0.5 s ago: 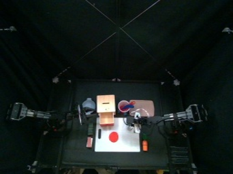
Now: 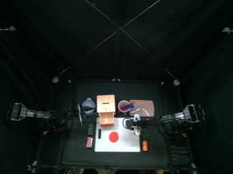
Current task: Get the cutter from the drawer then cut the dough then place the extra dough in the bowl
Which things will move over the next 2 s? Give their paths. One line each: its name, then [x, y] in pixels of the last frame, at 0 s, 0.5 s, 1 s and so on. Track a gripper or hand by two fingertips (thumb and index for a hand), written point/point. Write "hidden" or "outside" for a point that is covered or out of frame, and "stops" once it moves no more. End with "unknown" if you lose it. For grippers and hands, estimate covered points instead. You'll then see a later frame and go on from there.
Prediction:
human hand: outside outside [75, 170]/[80, 165] [78, 169]/[83, 163] [80, 168]/[86, 162]
robot's left gripper: [94, 107]/[95, 114] [96, 93]/[99, 98] [105, 87]/[107, 90] [109, 89]/[110, 92] [109, 90]/[110, 93]
robot's right gripper: [128, 131]/[128, 124] [120, 130]/[119, 123] [111, 134]/[111, 131] [106, 135]/[106, 135] [104, 130]/[104, 129]

